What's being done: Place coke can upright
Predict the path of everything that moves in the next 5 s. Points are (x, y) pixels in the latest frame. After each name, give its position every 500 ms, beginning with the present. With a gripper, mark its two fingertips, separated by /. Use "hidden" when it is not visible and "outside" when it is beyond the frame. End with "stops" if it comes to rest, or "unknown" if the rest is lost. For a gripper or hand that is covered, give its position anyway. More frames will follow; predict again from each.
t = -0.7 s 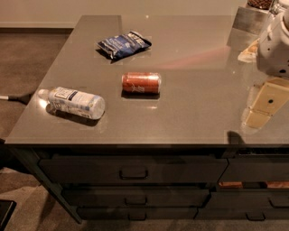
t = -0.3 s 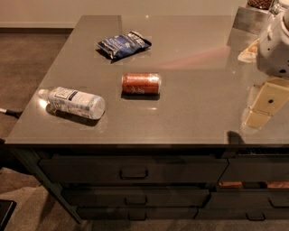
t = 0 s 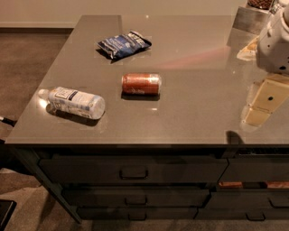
red coke can: (141, 84) (141, 83) (141, 83) (141, 83) (141, 83) (141, 83) (141, 84) (141, 82) (142, 69) (143, 54) (149, 42)
robot gripper: (247, 128)/(238, 57) (210, 105)/(202, 46) (174, 88)/(171, 37) (144, 88)/(146, 49) (131, 92)/(135, 60) (128, 95)/(131, 67) (130, 93)/(132, 72) (131, 89)/(134, 72) (132, 74)/(135, 58) (132, 57)/(135, 41) (138, 42)/(140, 28)

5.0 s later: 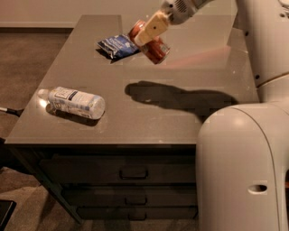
red coke can: (149, 42) (162, 31) (174, 24) (170, 32) (161, 37) (151, 41) (148, 42) (148, 46) (146, 50) (144, 52) (144, 54)
robot gripper: (138, 42)/(140, 28) (151, 28)/(152, 16) (163, 19)/(163, 9) (159, 27)/(160, 16) (150, 32)/(153, 22) (141, 35)/(149, 25) (138, 37)/(150, 27) (138, 43)/(151, 32) (136, 46)/(150, 36) (135, 49)/(149, 39) (135, 51)/(149, 41)

